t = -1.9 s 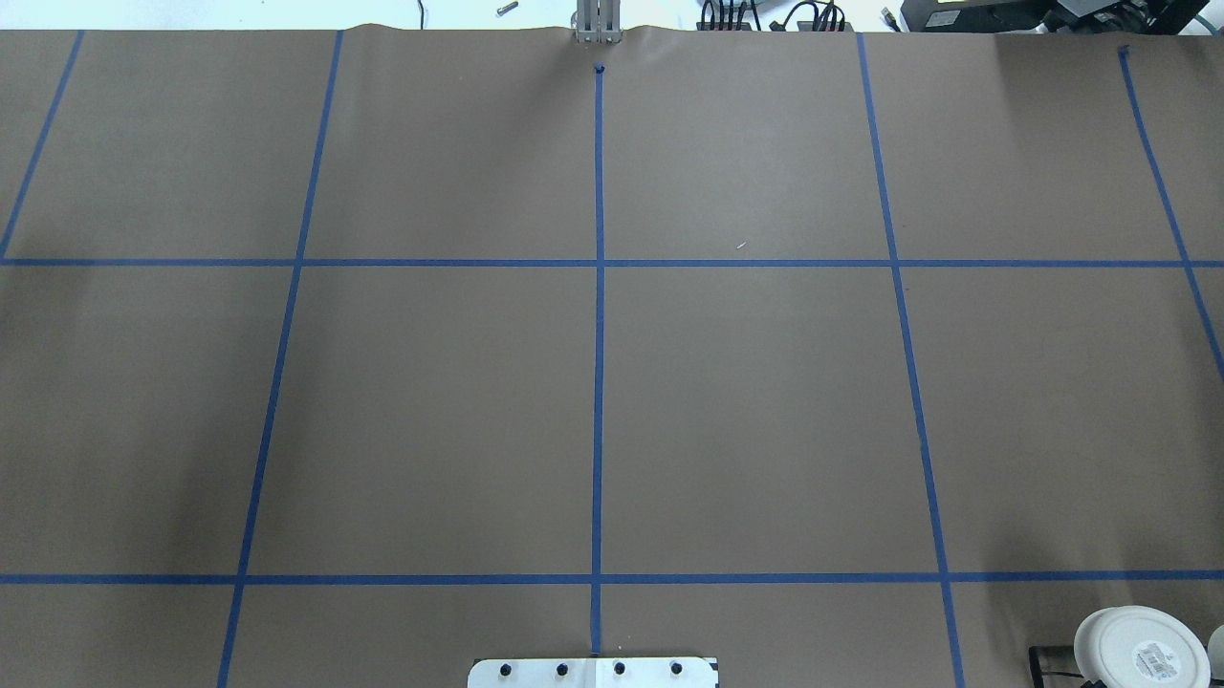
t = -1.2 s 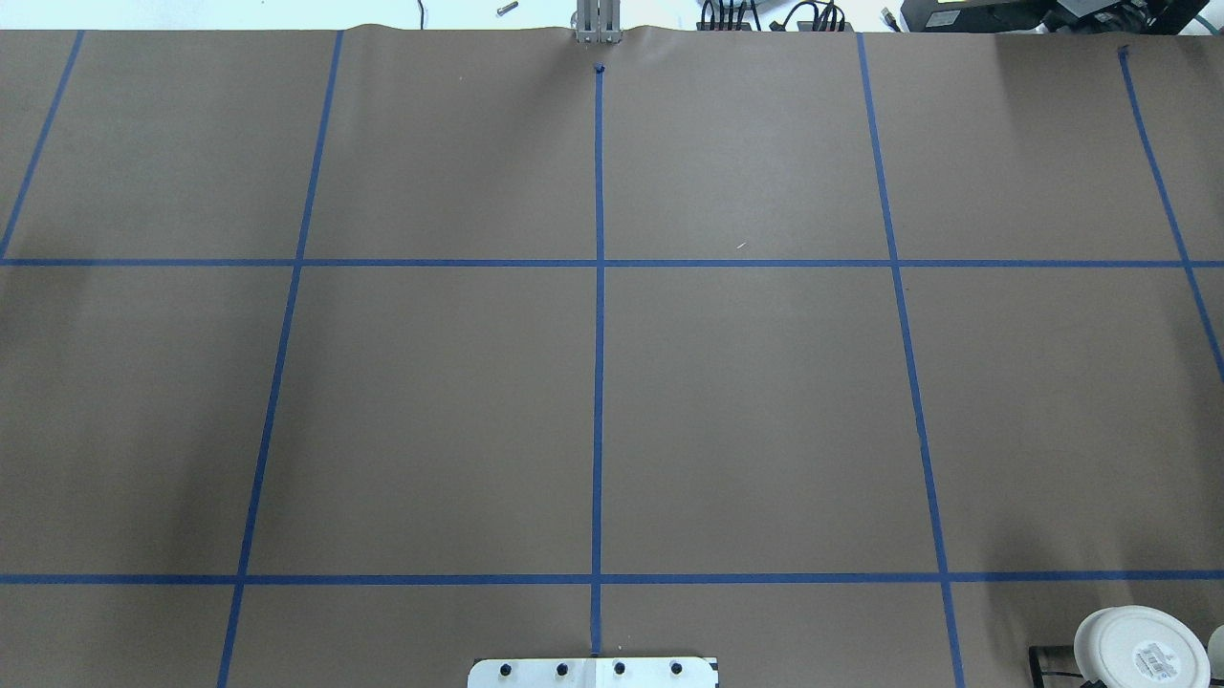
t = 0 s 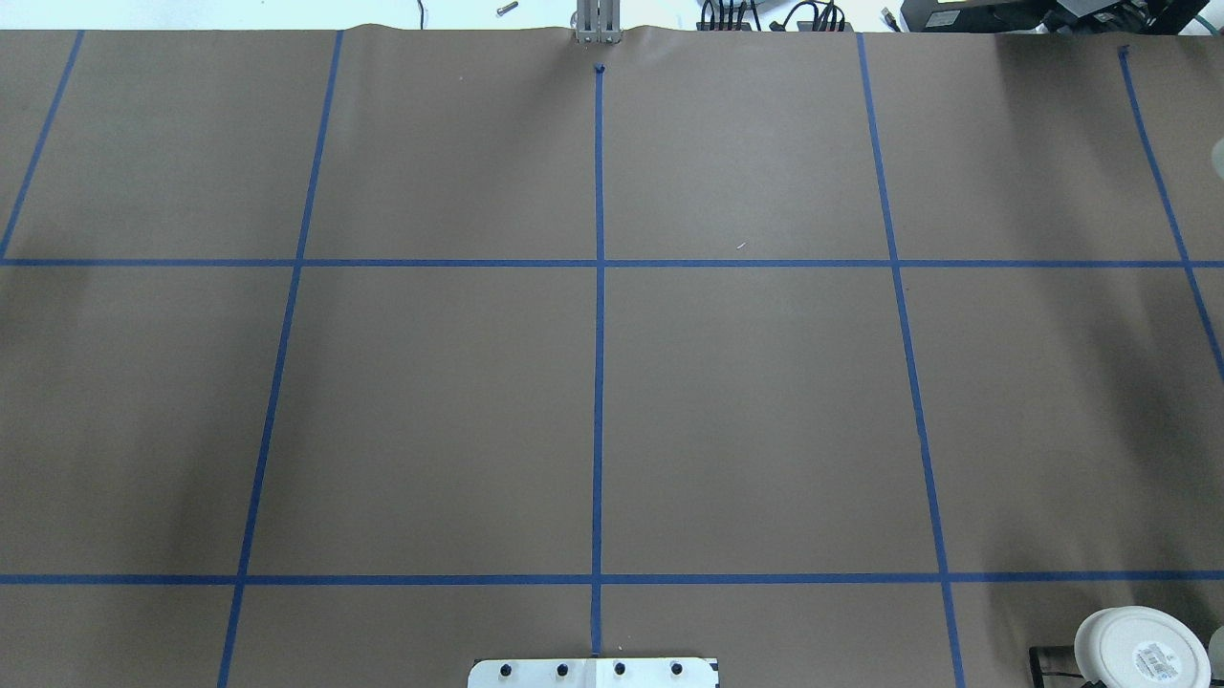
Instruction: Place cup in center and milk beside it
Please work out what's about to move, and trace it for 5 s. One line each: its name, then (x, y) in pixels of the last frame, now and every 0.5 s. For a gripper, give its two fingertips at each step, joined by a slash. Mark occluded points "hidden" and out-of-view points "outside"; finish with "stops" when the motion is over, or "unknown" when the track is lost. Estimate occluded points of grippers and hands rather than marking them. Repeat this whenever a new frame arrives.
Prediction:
white mug: (1220, 159) (1005, 145) (780, 172) hidden hidden hidden hidden (618, 235) stops
right gripper: outside (991, 112)/(1007, 109) (750, 142)/(765, 140) (641, 176)/(654, 173) (613, 199)/(626, 195) (587, 220)/(601, 216) (550, 213)/(625, 202) (574, 145)/(656, 133) (767, 97)/(849, 86) (976, 101)/(1058, 88) (1078, 117)/(1161, 105)

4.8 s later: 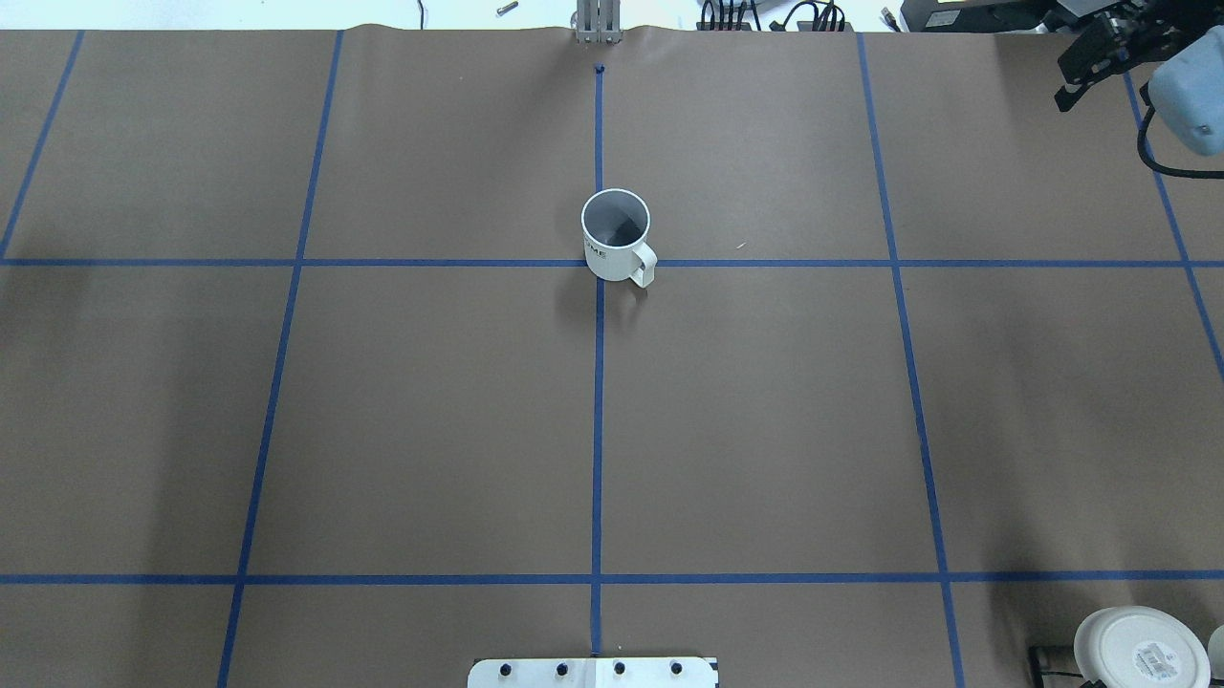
right gripper: (1063, 111)/(1146, 97) (1104, 132)/(1188, 122) (1127, 163)/(1212, 152) (1154, 179)/(1222, 168) (1163, 188)/(1222, 176) (1195, 217)/(1222, 205) (1213, 235)/(1222, 224) (1220, 241)/(1222, 229) (1220, 241)/(1222, 229) outside outside

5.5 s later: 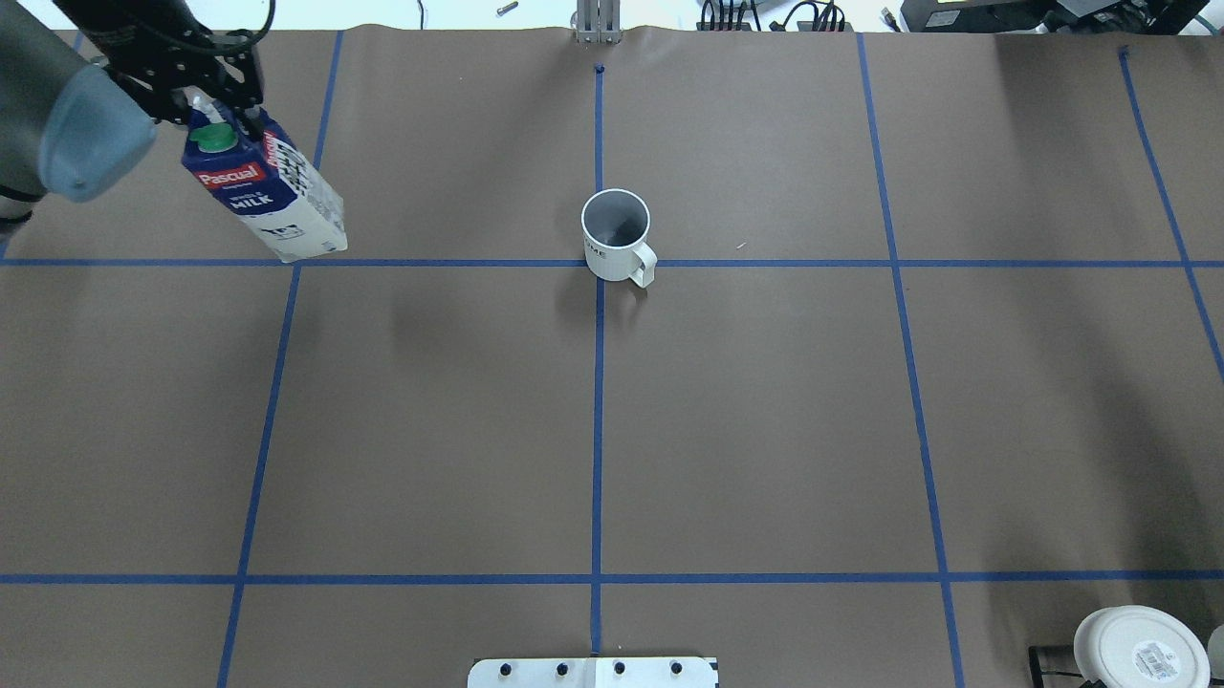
blue and white milk carton: (264, 183) (353, 192) (443, 200) (502, 203) (516, 208) (529, 216) (540, 216) stops
left gripper: (195, 120)/(256, 130) (293, 134)/(350, 141) (391, 148)/(444, 152) (456, 155)/(507, 157) (470, 162)/(524, 164) (484, 172)/(538, 175) (477, 179)/(564, 164) (394, 130)/(486, 111) (161, 164)/(252, 159) (0, 206)/(52, 201) outside

